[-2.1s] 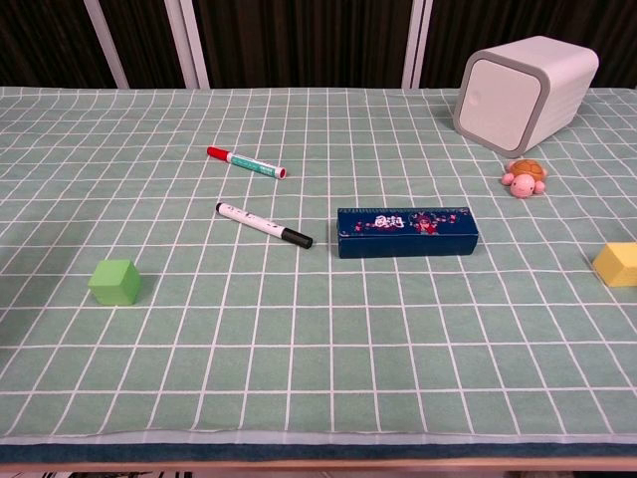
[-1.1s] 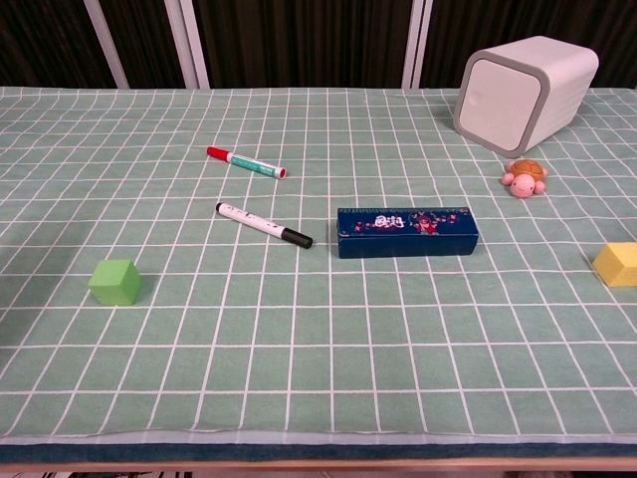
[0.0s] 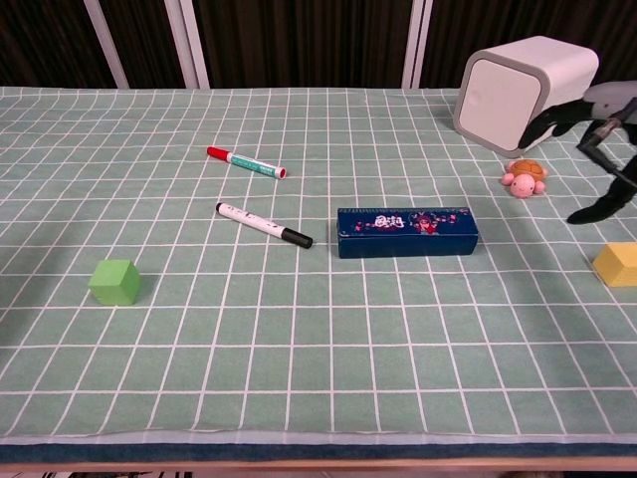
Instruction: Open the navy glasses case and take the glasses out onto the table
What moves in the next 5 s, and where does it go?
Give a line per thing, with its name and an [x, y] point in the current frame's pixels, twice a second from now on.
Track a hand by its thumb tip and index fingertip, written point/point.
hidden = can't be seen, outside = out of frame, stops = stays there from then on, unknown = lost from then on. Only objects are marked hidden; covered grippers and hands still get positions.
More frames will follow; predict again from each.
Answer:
silver and black robot hand: [569, 220]/[522, 145] [472, 237]/[437, 167] [425, 237]/[396, 171] [403, 238]/[376, 179] [389, 242]/[362, 188] [378, 248]/[351, 195] [371, 250]/[342, 201] [365, 251]/[336, 204] [359, 252]/[331, 206] [359, 250]/[331, 205] [358, 241]/[333, 204]

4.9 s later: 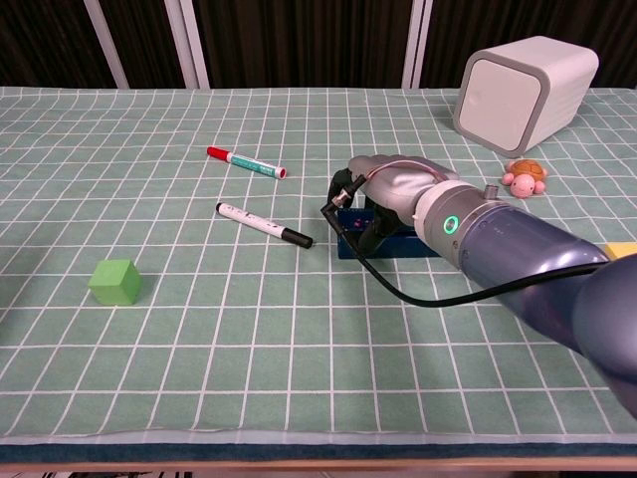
navy glasses case: [407, 232] [413, 233] [412, 239] [408, 233] [408, 234] [408, 234] [408, 234] [408, 234] [396, 230] [379, 225] [358, 221]
silver and black robot hand: [359, 248]/[332, 205] [352, 214]/[334, 197] [362, 217]/[348, 185] [410, 189]/[392, 145] [466, 197]/[439, 119] [510, 242]/[480, 154] [492, 258]/[469, 172] [481, 259]/[458, 177] [461, 251]/[440, 168] [445, 235]/[427, 158] [422, 214]/[405, 145]

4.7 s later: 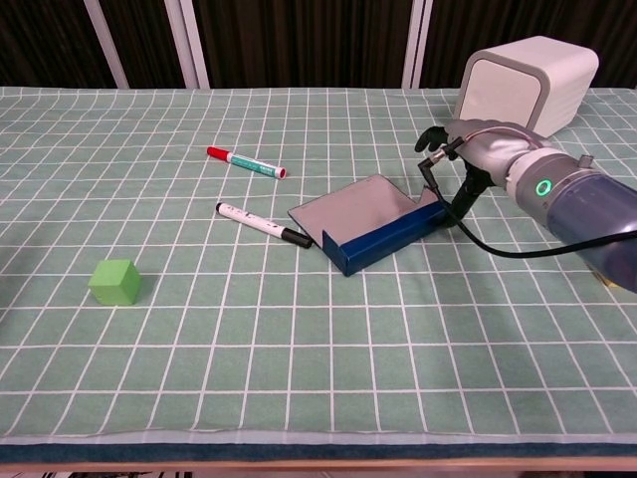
navy glasses case: [370, 222] [350, 220] [332, 219] [320, 219] stops
wire-rimmed glasses: hidden [372, 222] [361, 216] [349, 211] stops
white marker with black cap: [264, 225] [257, 232] [239, 247] [226, 257] stops
silver and black robot hand: [437, 223]/[417, 149] [413, 208]/[396, 142] [391, 195]/[376, 131] [373, 185]/[360, 122] [380, 178]/[362, 110] [437, 189]/[399, 112] [485, 246]/[427, 168] [450, 283]/[389, 203] [425, 302]/[363, 225] [412, 313]/[351, 236] [405, 305]/[353, 241]

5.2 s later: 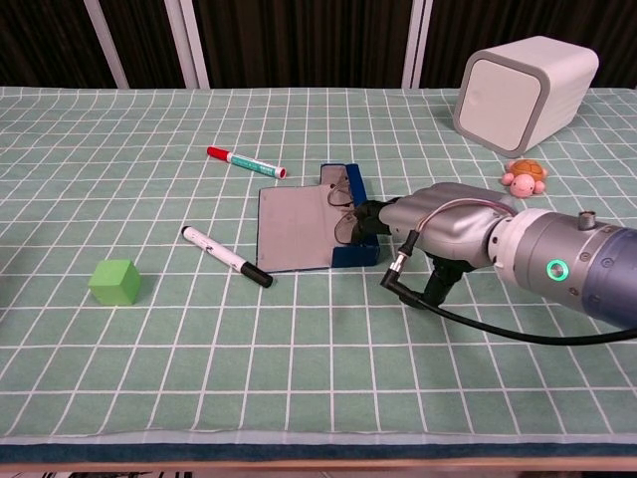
navy glasses case: [318, 221] [324, 228] [339, 232] [352, 234] [361, 232] [368, 230] [374, 227] stops
wire-rimmed glasses: [345, 211] [349, 212] [356, 210] [361, 209] [363, 206] stops
silver and black robot hand: [403, 298]/[356, 242] [423, 287]/[372, 239] [441, 273]/[395, 232] [453, 260]/[411, 222] [460, 248]/[420, 211] [456, 236]/[421, 204] [449, 227]/[416, 196] [446, 222]/[408, 177] [435, 199]/[394, 145] [386, 179]/[360, 161] [357, 193]/[339, 178]

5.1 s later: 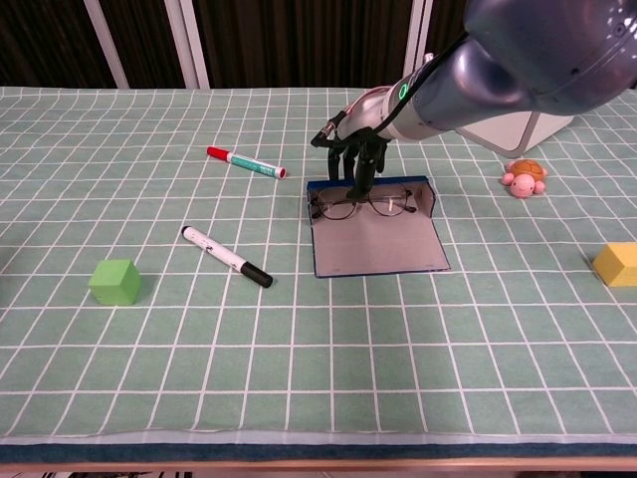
navy glasses case: [376, 227] [376, 227] [376, 227] [376, 227] [376, 227] [377, 226] [378, 219] [381, 209] [382, 198] [384, 190] [390, 182]
wire-rimmed glasses: [363, 201] [363, 201] [363, 201] [363, 201] [363, 201] [364, 199] [366, 191] [371, 180] [374, 170] [385, 190] [403, 258]
silver and black robot hand: [349, 196]/[333, 182] [351, 193]/[338, 182] [354, 191]/[344, 182] [358, 189]/[349, 182] [359, 190]/[350, 183] [360, 188]/[351, 181] [363, 179]/[354, 172] [367, 168]/[358, 159] [369, 155]/[360, 144] [372, 146]/[365, 134] [380, 138]/[372, 124]

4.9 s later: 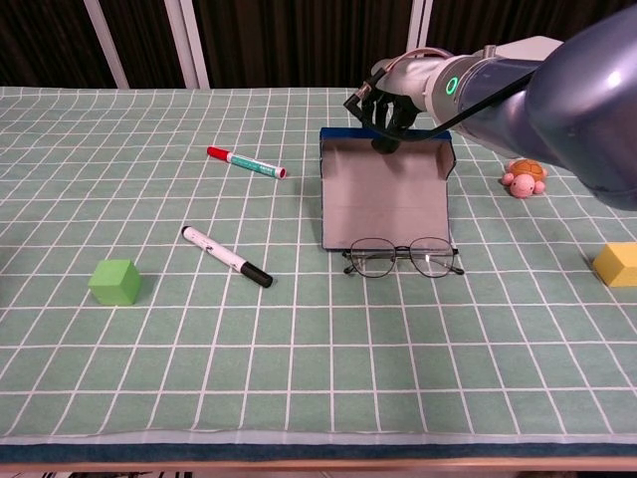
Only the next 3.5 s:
navy glasses case: [386, 189] [400, 160] [480, 145] [540, 153] [560, 195] [560, 207] stops
silver and black robot hand: [375, 145]/[367, 131] [394, 116]/[386, 103] [473, 98]/[463, 87] [535, 106]/[521, 95] [568, 154]/[538, 131] [593, 133]/[560, 91] outside outside

